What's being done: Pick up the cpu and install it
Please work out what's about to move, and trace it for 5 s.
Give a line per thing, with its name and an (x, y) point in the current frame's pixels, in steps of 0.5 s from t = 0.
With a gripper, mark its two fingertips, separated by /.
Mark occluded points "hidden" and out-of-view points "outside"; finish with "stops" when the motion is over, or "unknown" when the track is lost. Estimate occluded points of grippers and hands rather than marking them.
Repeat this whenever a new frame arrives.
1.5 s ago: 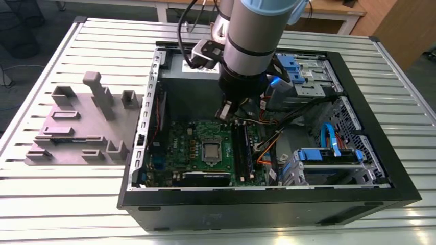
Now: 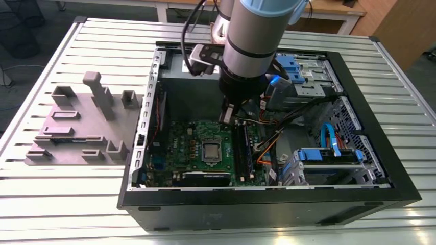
gripper: (228, 124)/(228, 124) (227, 126)/(227, 126) (227, 126)/(227, 126) (227, 127)/(227, 127) (227, 128)/(227, 128) (227, 128)/(227, 129) (227, 129)/(227, 129) (227, 129)/(227, 129) (227, 129)/(227, 129) (228, 130)/(228, 130) (228, 134)/(228, 135)

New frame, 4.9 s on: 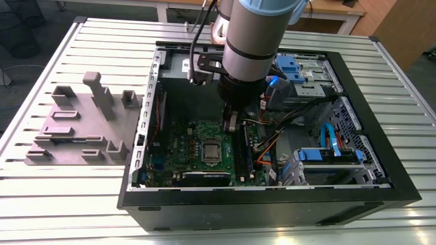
gripper: (228, 134)/(228, 134) (228, 137)/(228, 137) (228, 141)/(228, 141) (228, 146)/(228, 146) (228, 149)/(228, 149) (228, 152)/(228, 152) (228, 155)/(228, 155) (228, 157)/(228, 157) (228, 158)/(228, 158) stops

